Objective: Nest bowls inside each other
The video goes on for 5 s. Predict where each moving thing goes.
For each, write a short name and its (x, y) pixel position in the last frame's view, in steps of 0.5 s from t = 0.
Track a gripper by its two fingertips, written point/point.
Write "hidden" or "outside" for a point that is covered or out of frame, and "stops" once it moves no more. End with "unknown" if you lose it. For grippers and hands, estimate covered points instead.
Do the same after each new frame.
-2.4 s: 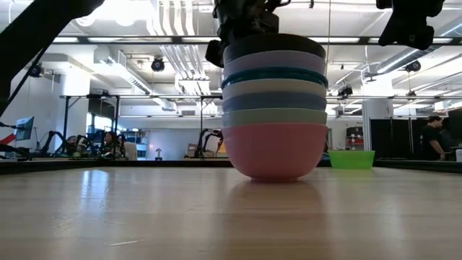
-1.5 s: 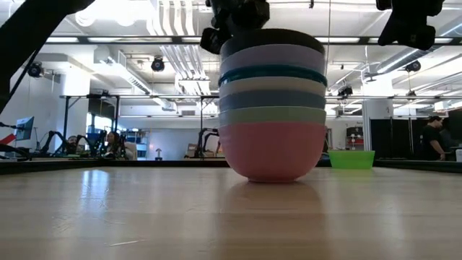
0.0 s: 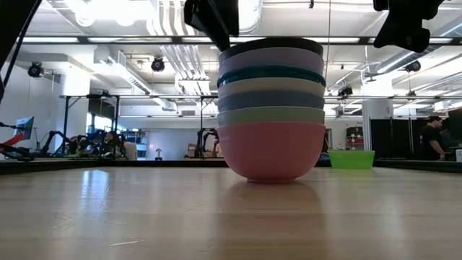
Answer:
robot's left gripper: (221, 50)/(228, 38) (286, 20)/(296, 5) (281, 58)/(290, 48) (272, 77)/(282, 69) (279, 84)/(291, 74) (273, 47)/(282, 33) (250, 44)/(256, 33) (247, 47)/(253, 36) (243, 52)/(248, 42) (224, 5)/outside (154, 12)/outside
robot's right gripper: (371, 50)/(371, 50) (368, 48)/(368, 48) (368, 48)/(368, 48) (368, 48)/(368, 48) (367, 47)/(367, 47) (369, 47)/(369, 47) (370, 49)/(370, 49) (370, 53)/(370, 53) (366, 49)/(366, 49) (320, 27)/(320, 27) (297, 67)/(297, 67)

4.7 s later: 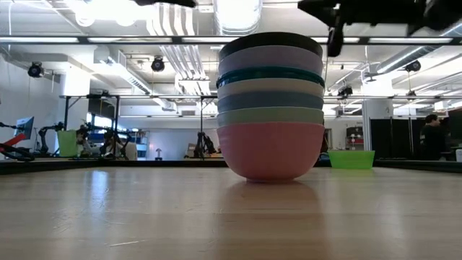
small lime green bowl: (352, 160) (352, 160) (352, 160) (350, 152) (346, 134) (339, 106) (323, 53) hidden hidden (236, 11) (252, 35)
robot's left gripper: (193, 2)/outside (139, 11)/outside (130, 28)/(130, 15) (144, 25)/(144, 10) (147, 27)/(147, 11) (156, 31)/(158, 16) (177, 15)/outside (179, 10)/outside (156, 7)/outside (123, 14)/outside (118, 26)/(111, 3)
robot's right gripper: (295, 8)/(295, 8) (293, 99)/(294, 102) (317, 125)/(324, 126) (333, 155)/(339, 153) (338, 157)/(338, 157) (323, 97)/(323, 97) (331, 4)/(331, 4) outside outside outside (267, 53)/(267, 53)

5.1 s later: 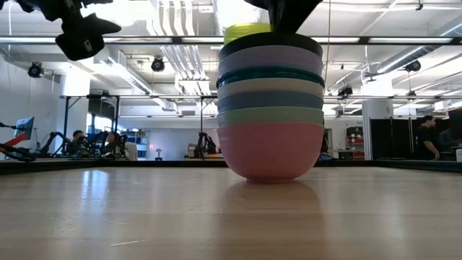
small lime green bowl: (256, 41) (261, 46) hidden (276, 43) hidden hidden hidden hidden hidden hidden hidden
robot's left gripper: (117, 26)/(110, 2) (116, 26)/(109, 3) (116, 27)/(108, 4) (116, 27)/(109, 4) (143, 2)/outside (204, 20)/outside (237, 54)/(239, 42) (241, 63)/(243, 51) (240, 60)/(242, 48) (236, 44)/(238, 31) (235, 57)/(236, 44)
robot's right gripper: (270, 58)/(270, 58) (280, 64)/(279, 64) (282, 65)/(281, 65) (278, 38)/(274, 41) outside outside (285, 41)/(285, 45) (286, 51)/(286, 55) (289, 53)/(289, 56) (296, 25)/(294, 29) (302, 42)/(301, 46)

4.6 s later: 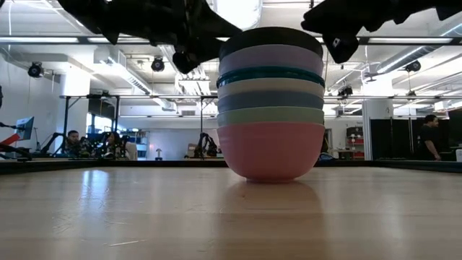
robot's left gripper: (236, 46)/(238, 33) (234, 58)/(235, 45) (240, 25)/(239, 11) (246, 42)/(245, 35) (241, 15)/(241, 8) (239, 19)/(239, 12) (239, 42)/(239, 36) outside outside outside outside
robot's right gripper: (296, 27)/(295, 31) (302, 43)/(301, 46) (297, 42)/(296, 45) (295, 38)/(294, 41) (293, 44)/(294, 47) (285, 64)/(286, 66) (283, 55)/(284, 58) outside outside outside outside

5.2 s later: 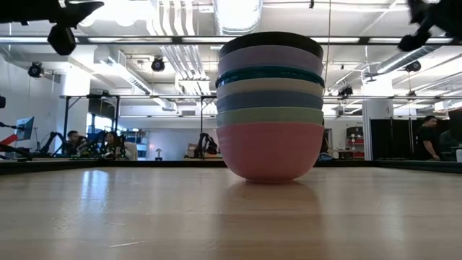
robot's left gripper: (110, 2)/outside (116, 42)/(116, 42) (123, 75)/(123, 75) (117, 87)/(117, 87) (113, 68)/(113, 68) (113, 73)/(113, 73) (114, 79)/(114, 79) stops
robot's right gripper: outside (371, 13)/(370, 15) (356, 56)/(356, 56) (359, 70)/(359, 70) (357, 95)/(357, 95) (359, 86)/(359, 86) (359, 104)/(359, 104) stops

